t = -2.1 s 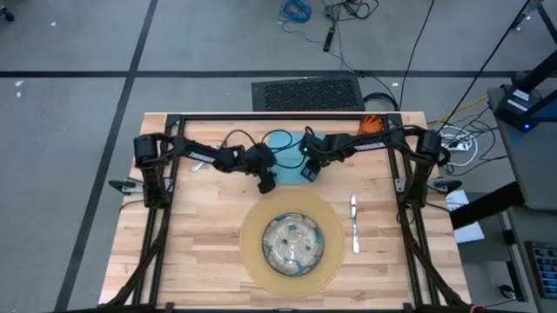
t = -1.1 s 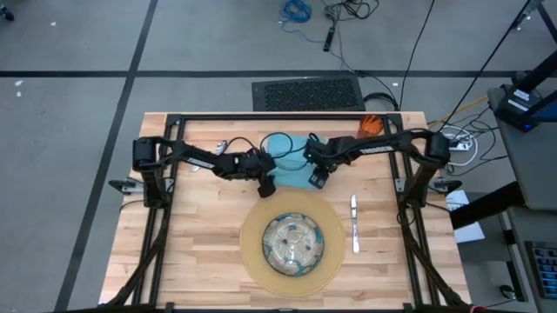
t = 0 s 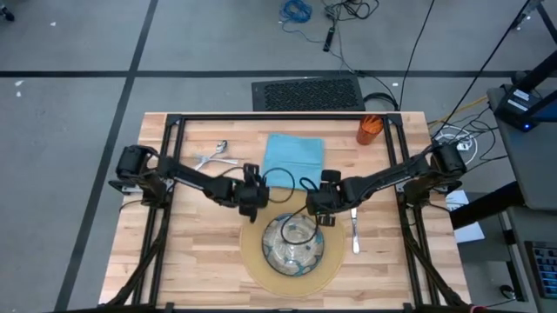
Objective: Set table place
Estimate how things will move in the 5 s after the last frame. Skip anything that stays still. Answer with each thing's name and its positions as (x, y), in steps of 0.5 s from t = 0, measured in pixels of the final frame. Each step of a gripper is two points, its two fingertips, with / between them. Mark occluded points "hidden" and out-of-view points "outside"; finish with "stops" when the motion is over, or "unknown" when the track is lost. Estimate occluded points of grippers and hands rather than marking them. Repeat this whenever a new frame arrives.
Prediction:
robot's left gripper: (261, 178)/(260, 188) (265, 177)/(264, 186) (266, 178)/(265, 188) (270, 175)/(270, 184) (271, 178)/(271, 183) (267, 182)/(267, 182) (273, 181)/(273, 181) (272, 169)/(272, 169) (277, 159)/(277, 159) (281, 154)/(281, 154) (286, 153)/(286, 153)
robot's right gripper: (319, 200)/(320, 192) (315, 198)/(316, 191) (314, 198)/(314, 191) (314, 189)/(315, 182) (313, 189)/(314, 184) (312, 191)/(312, 191) (306, 198)/(306, 198) (312, 184)/(312, 184) (318, 170)/(318, 170) (323, 163)/(323, 163) (325, 161)/(325, 161)

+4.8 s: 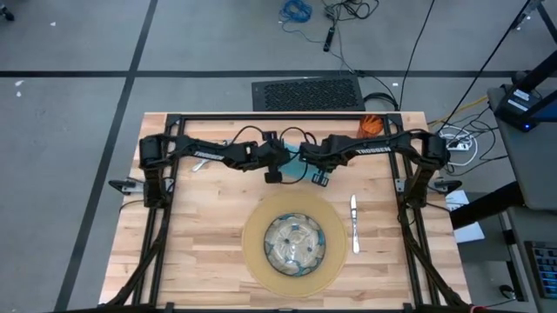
light blue cloth napkin: (301, 162) (304, 163) (306, 164) (305, 164) (302, 162) (301, 161) (301, 161) (300, 161) (297, 161) (295, 161) (280, 168)
robot's left gripper: (284, 153)/(284, 153) (287, 151)/(287, 152) (285, 142)/(286, 152) (294, 164)/(293, 175) (289, 161)/(289, 171) (288, 165)/(288, 175) (290, 158)/(291, 168) (283, 148)/(284, 159) (281, 158)/(280, 168) (260, 163)/(260, 172) (245, 174)/(245, 183)
robot's right gripper: (326, 163)/(326, 163) (326, 162)/(327, 160) (330, 159)/(332, 153) (322, 163)/(325, 158) (323, 171)/(326, 166) (332, 162)/(335, 158) (323, 163)/(327, 159) (322, 167)/(326, 162) (322, 170)/(326, 165) (312, 163)/(315, 158) (310, 151)/(313, 145)

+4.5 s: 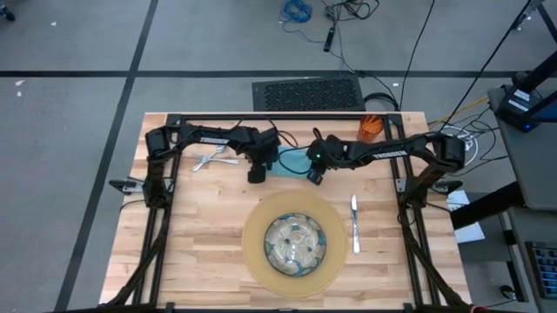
light blue cloth napkin: (295, 161) (280, 168) (265, 175) (251, 191) (242, 207) (239, 213) (238, 215) (235, 218) (230, 222) stops
robot's left gripper: (260, 163)/(260, 172) (245, 174)/(245, 183) (241, 183)/(244, 192) (230, 206)/(236, 214) (223, 229)/(230, 233) (226, 237)/(233, 240) (229, 239)/(235, 242) (230, 244)/(235, 248) (225, 252)/(230, 255) (222, 249)/(226, 254) (221, 222)/(224, 229)
robot's right gripper: (312, 163)/(315, 158) (310, 151)/(313, 145) (320, 152)/(324, 145) (320, 157)/(323, 150) (317, 169)/(319, 162) (286, 193)/(286, 186) (266, 200)/(265, 194) (254, 198)/(254, 193) (246, 206)/(244, 200) (247, 211)/(246, 205) (253, 220)/(251, 214)

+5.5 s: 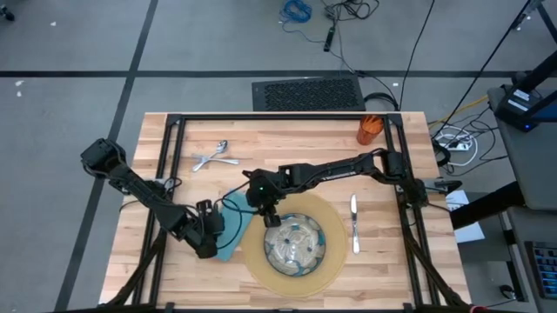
robot's left gripper: (220, 225)/(220, 233) (217, 232)/(219, 239) (217, 238)/(221, 245) (221, 242)/(225, 248) (221, 240)/(225, 246) (221, 238)/(226, 243) (221, 233)/(226, 239) (219, 234)/(224, 241) (203, 216)/(208, 224) stops
robot's right gripper: (254, 213)/(252, 207) (261, 215)/(260, 209) (268, 221)/(266, 215) (254, 211)/(253, 205) (249, 209)/(247, 203) (247, 208)/(246, 202) (260, 215)/(258, 209) (255, 215)/(254, 209) (252, 206)/(252, 205) (244, 208)/(244, 208) (236, 206)/(236, 206)

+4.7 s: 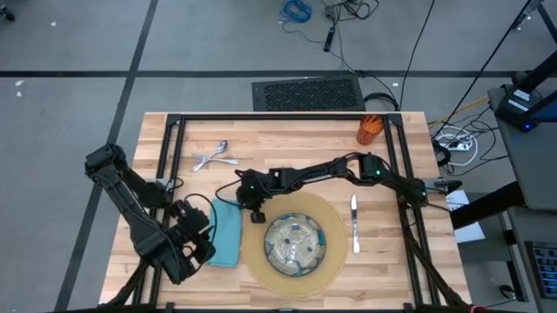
robot's left gripper: (206, 218)/(212, 226) (207, 218)/(212, 226) (206, 219)/(212, 227) (198, 212)/(204, 220) (194, 212)/(200, 219) (197, 211)/(203, 218) (200, 207)/(206, 214) (200, 161)/(205, 169) (210, 146)/(213, 153) (211, 152)/(211, 159) (213, 155)/(213, 162)
robot's right gripper: (240, 206)/(240, 206) (237, 204)/(237, 204) (243, 204)/(242, 201) (228, 173)/(228, 169) (237, 175)/(237, 171) (242, 182)/(242, 178) (247, 190)/(247, 187) (277, 195)/(276, 191) (305, 202)/(305, 198) (307, 208)/(306, 204) (305, 208)/(305, 203)

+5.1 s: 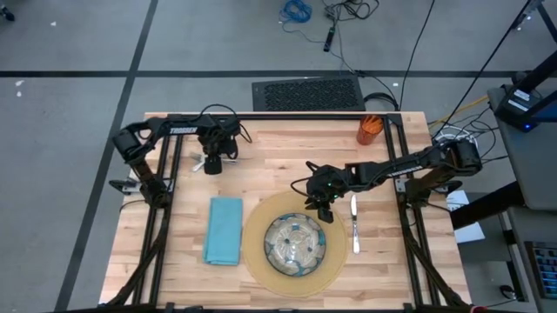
robot's left gripper: (212, 156)/(213, 163) (213, 160)/(213, 160) (215, 158)/(215, 158) (211, 162)/(211, 162) (216, 162)/(214, 168) (210, 161)/(209, 167) (210, 161)/(208, 166) (211, 162)/(211, 164) (212, 163)/(212, 163) (215, 167)/(215, 167) (210, 173)/(210, 173)

